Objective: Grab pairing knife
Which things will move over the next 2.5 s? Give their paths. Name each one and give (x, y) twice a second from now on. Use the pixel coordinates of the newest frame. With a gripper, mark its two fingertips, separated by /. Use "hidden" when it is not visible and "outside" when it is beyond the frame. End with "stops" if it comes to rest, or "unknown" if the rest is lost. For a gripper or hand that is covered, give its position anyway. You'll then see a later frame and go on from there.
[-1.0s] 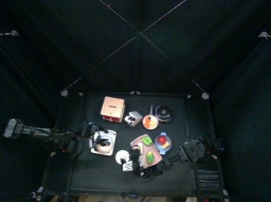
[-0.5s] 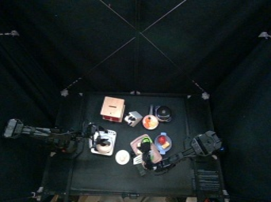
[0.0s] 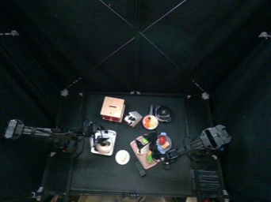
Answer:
robot's left gripper: (108, 130)/(109, 139) (111, 128)/(113, 136) (119, 123)/(123, 131) (126, 122)/(132, 129) (129, 121)/(135, 128) (130, 123)/(134, 127)
robot's right gripper: (136, 140)/(143, 136) (139, 125)/(146, 122) (146, 115)/(148, 114) (144, 114)/(146, 114) stops

